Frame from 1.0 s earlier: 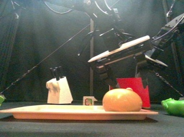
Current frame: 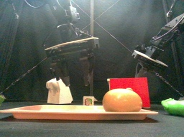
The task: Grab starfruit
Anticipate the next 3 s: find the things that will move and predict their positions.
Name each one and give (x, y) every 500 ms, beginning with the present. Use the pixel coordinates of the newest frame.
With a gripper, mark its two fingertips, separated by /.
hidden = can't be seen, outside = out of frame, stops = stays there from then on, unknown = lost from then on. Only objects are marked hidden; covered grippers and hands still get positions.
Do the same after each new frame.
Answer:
robot's left gripper: (64, 82)/(83, 81) (23, 76)/(42, 79) outside/(11, 78) outside/(0, 95) outside outside outside/(3, 99)

